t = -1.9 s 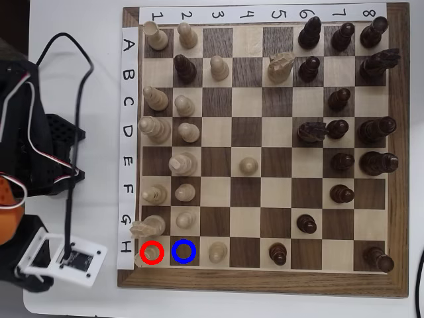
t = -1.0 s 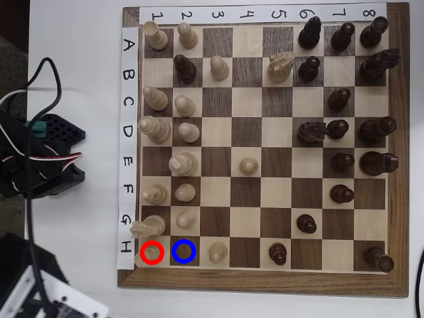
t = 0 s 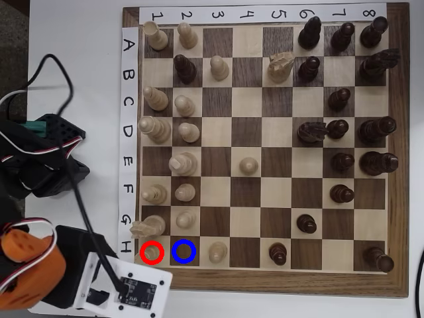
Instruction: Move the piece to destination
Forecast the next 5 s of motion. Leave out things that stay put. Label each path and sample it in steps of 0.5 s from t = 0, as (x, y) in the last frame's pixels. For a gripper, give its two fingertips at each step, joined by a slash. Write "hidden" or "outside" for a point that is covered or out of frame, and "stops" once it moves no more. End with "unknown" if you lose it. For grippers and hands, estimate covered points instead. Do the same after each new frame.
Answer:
gripper: (112, 262)/(103, 282) (119, 253)/(110, 276) (127, 244)/(124, 252) (143, 261)/(133, 283) (141, 259)/(131, 282) (136, 253)/(127, 277) (137, 248)/(128, 271) (141, 249)/(132, 272) (142, 247)/(133, 270) (146, 249)/(138, 270) (145, 251)/(138, 268)

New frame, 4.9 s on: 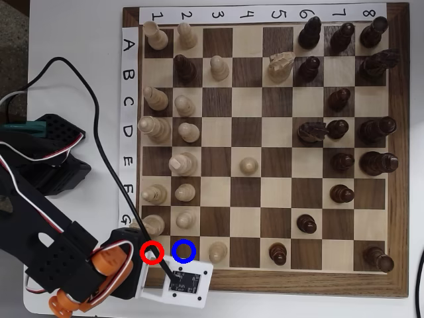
light wooden rook: (149, 255) (149, 255) (149, 255) (149, 255) (149, 255) (153, 264) (160, 279) (168, 271) (176, 262) (183, 256) (187, 254)
gripper: (145, 249)/(138, 267) (145, 252)/(138, 270) (146, 255)/(139, 270) (145, 256)/(141, 265) (144, 256)/(141, 263) (146, 262)/(144, 268) (156, 281)/(153, 287) (161, 267)/(159, 274) (170, 255)/(168, 262) (172, 252)/(170, 258) (179, 251)/(177, 257)

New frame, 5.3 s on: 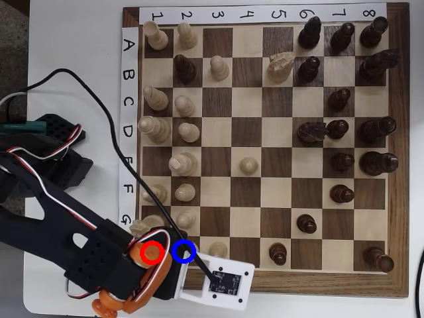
gripper: (182, 252)/(180, 258) (178, 254)/(175, 260) (178, 254)/(175, 260) (176, 253)/(174, 260) (171, 249)/(165, 266) (169, 249)/(163, 267) (161, 250)/(155, 270) (152, 243)/(146, 264) (142, 259)/(138, 273) outside outside

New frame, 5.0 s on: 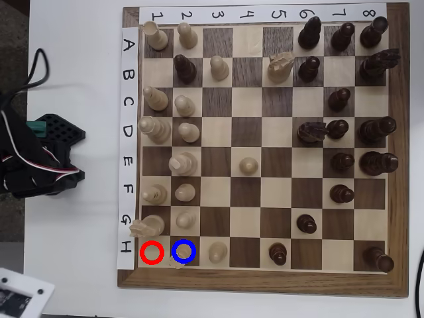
gripper: outside outside (31, 296)/(31, 296) (40, 286)/(40, 286) (45, 273)/(45, 273) (46, 265)/(46, 265) stops

